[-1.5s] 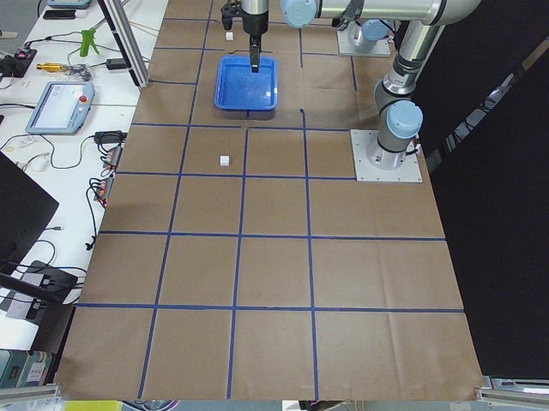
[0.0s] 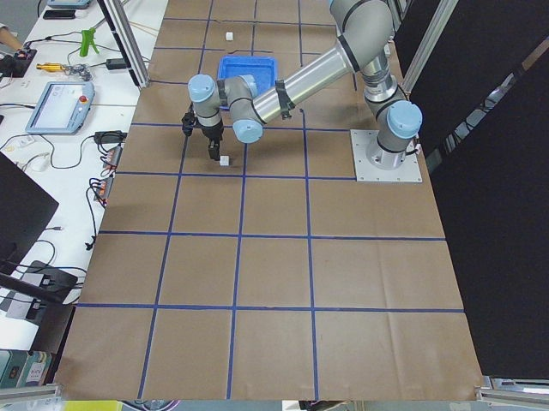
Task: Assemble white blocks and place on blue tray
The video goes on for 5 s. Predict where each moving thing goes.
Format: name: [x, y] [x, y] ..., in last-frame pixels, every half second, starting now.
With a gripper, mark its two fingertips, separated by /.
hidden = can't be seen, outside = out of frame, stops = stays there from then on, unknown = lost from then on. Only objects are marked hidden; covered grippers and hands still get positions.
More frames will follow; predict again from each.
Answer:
small white block: [225, 160] [225, 160] [223, 156] [220, 145] [233, 119] [247, 93] [252, 86] stops
small white block: [229, 36] [229, 36] [229, 36] [229, 36] [229, 36] [229, 36] [229, 36] [228, 34] [225, 27] [226, 25] [236, 31]
robot's left gripper: [218, 159]/[221, 141] [225, 166]/[227, 148] [226, 164]/[227, 157] [222, 147]/[224, 140] [236, 98]/[241, 94] [248, 88]/[255, 86] [250, 91]/[257, 90] [250, 91]/[258, 91] [247, 90]/[262, 89] [242, 80]/[261, 77] [247, 73]/[262, 62]
robot's right gripper: outside outside [241, 1]/[223, 1] [239, 20]/[222, 21] [238, 28]/[222, 29] [241, 34]/[224, 35] [238, 37]/[227, 38] [233, 37]/[227, 37] [231, 34]/[224, 34] [231, 21]/[224, 21] [242, 27]/[235, 26]

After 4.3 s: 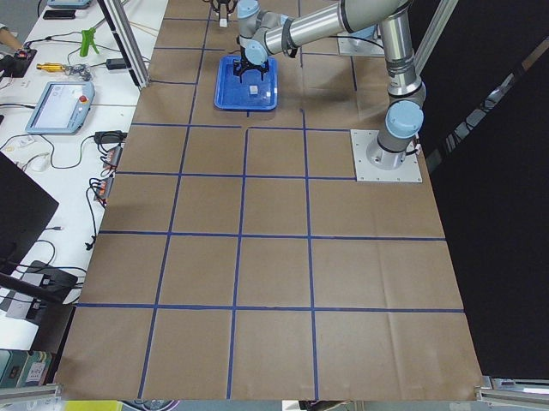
small white block: [223, 22] [232, 29] [242, 36] [244, 56] [248, 75] [250, 80] [251, 84] stops
robot's left gripper: [243, 83]/[262, 81] [244, 75]/[262, 67] [255, 67]/[264, 53] [260, 54]/[264, 38] [259, 54]/[262, 38] [260, 54]/[263, 37] [263, 53]/[265, 37] [278, 58]/[280, 42] [279, 57]/[281, 41] [274, 54]/[276, 37] [274, 53]/[276, 36]
robot's right gripper: [229, 24]/[223, 24] [238, 23]/[231, 22] [247, 37]/[240, 37] [249, 58]/[242, 57] [254, 77]/[246, 76] [256, 84]/[249, 83] stops

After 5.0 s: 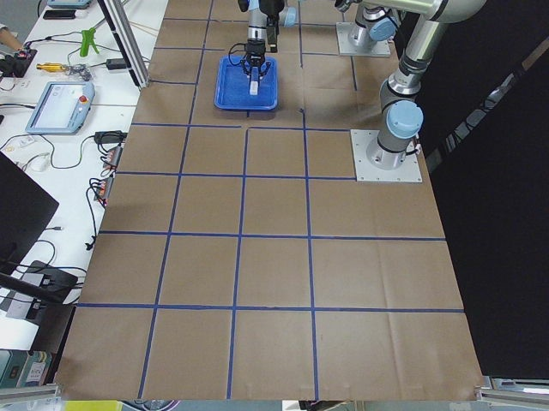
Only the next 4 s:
robot's right gripper: [260, 86]/[252, 86] [260, 86]/[252, 85] [262, 86]/[250, 85] [260, 76]/[242, 73] [254, 50]/[240, 44] [257, 13]/[251, 4] outside outside outside

